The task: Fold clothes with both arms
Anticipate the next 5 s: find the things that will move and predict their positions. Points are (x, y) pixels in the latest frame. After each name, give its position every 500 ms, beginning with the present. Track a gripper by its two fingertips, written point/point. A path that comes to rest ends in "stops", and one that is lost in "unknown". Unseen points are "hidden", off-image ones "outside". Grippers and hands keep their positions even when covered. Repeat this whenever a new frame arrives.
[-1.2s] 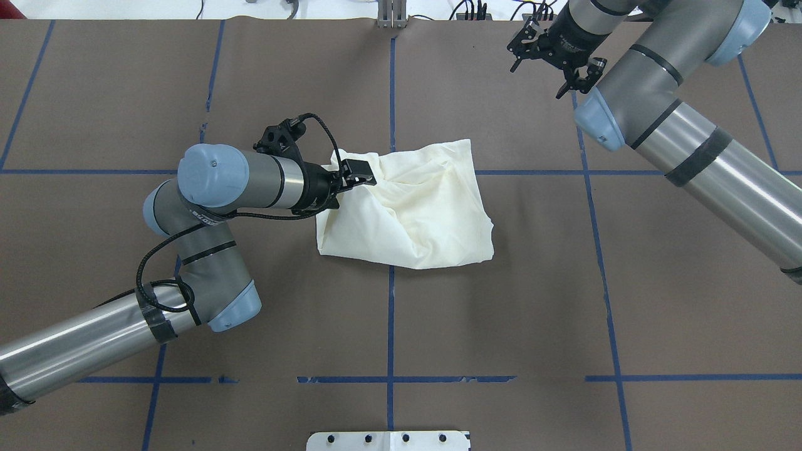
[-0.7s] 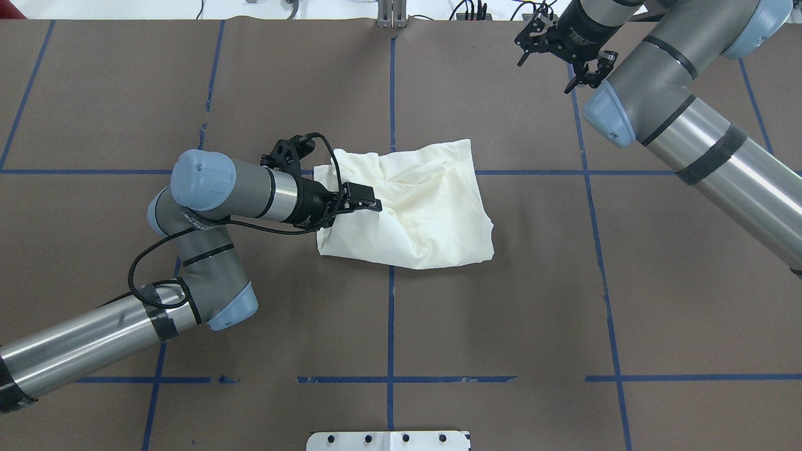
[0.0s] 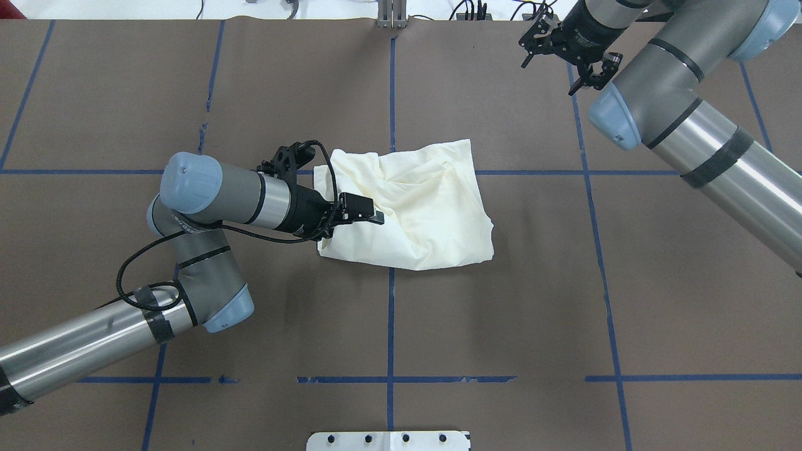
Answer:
cream folded garment: (406, 210) (403, 220) (401, 229) stops
robot's left gripper: (350, 233)/(382, 219) (343, 272)/(373, 262) (356, 305)/(385, 293) (302, 287)/(329, 272) (196, 220)/(219, 209) (58, 114)/(94, 116) outside outside outside outside outside
robot's right gripper: (525, 66)/(568, 91) (527, 67)/(570, 92) (529, 69)/(572, 92) (524, 70)/(568, 93) (513, 84)/(558, 106) (588, 92)/(635, 103) (723, 118)/(771, 113) outside outside outside outside

